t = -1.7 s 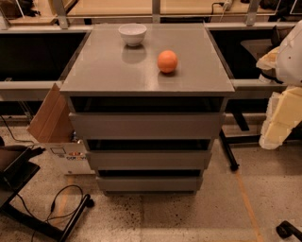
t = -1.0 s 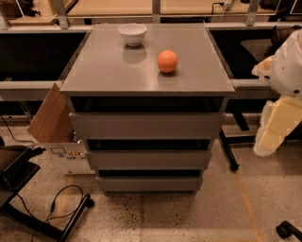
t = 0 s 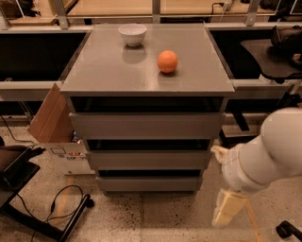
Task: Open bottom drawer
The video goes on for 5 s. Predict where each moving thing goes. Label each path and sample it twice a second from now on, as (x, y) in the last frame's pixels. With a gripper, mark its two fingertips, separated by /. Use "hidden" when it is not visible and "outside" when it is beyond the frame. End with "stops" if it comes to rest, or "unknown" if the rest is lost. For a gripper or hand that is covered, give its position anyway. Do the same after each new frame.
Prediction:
robot gripper: (212, 148)/(217, 224) (205, 154)/(208, 226) (197, 160)/(199, 228) (189, 166)/(189, 229) (184, 170)/(182, 225) (181, 172)/(176, 220) (179, 173)/(174, 219) (179, 173)/(174, 218) (178, 175)/(174, 217) (177, 175)/(174, 216) (176, 176)/(174, 215)

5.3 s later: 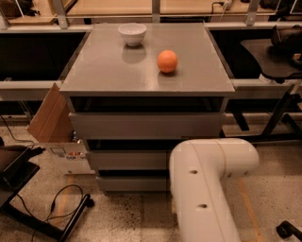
robot gripper: (176, 176)/(175, 214) (173, 176)/(172, 212) (171, 175)/(170, 209) (170, 178)/(169, 211) (171, 180)/(170, 214) (171, 181)/(170, 215) (171, 181)/(170, 216) stops

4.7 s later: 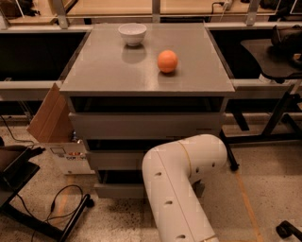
grey drawer: (149, 186) (149, 186) (149, 186) (149, 187) (149, 191) (149, 192) (149, 194) stops
robot gripper: (171, 183)/(170, 217) (171, 183)/(170, 217) (171, 183)/(170, 217) (171, 185)/(170, 219) (170, 195)/(169, 228) (170, 196)/(169, 229) (173, 199)/(172, 233) (175, 203)/(174, 236) stops

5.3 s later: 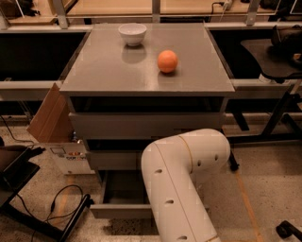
grey drawer: (149, 196) (149, 196) (149, 196) (149, 196) (149, 196) (149, 197) (149, 201) stops
robot gripper: (176, 204)/(175, 237) (176, 204)/(175, 237) (176, 204)/(175, 237) (176, 204)/(175, 237) (176, 204)/(175, 237) (178, 207)/(177, 239) (182, 215)/(182, 240) (183, 215)/(182, 240) stops

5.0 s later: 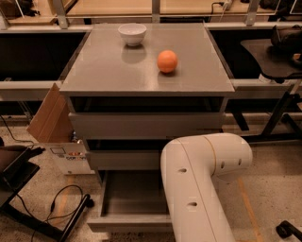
robot gripper: (183, 217)/(182, 240) (183, 217)/(182, 240) (183, 217)/(182, 240) (179, 209)/(178, 235) (176, 199)/(175, 227) (173, 192)/(172, 222) (178, 191)/(177, 221) (182, 194)/(180, 223) (181, 198)/(179, 226) (179, 203)/(177, 229) (176, 210)/(175, 233)

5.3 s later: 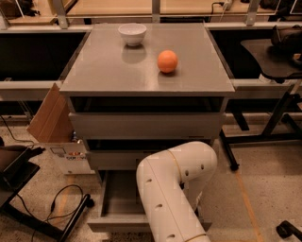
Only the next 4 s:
grey drawer: (149, 203) (149, 207) (149, 208) (149, 210) stops
robot gripper: (175, 215)/(173, 235) (179, 224)/(178, 240) (181, 227)/(179, 240) (181, 224)/(180, 240) (182, 222)/(181, 240) (184, 214)/(182, 238) (189, 193)/(187, 232) (201, 188)/(198, 234) outside

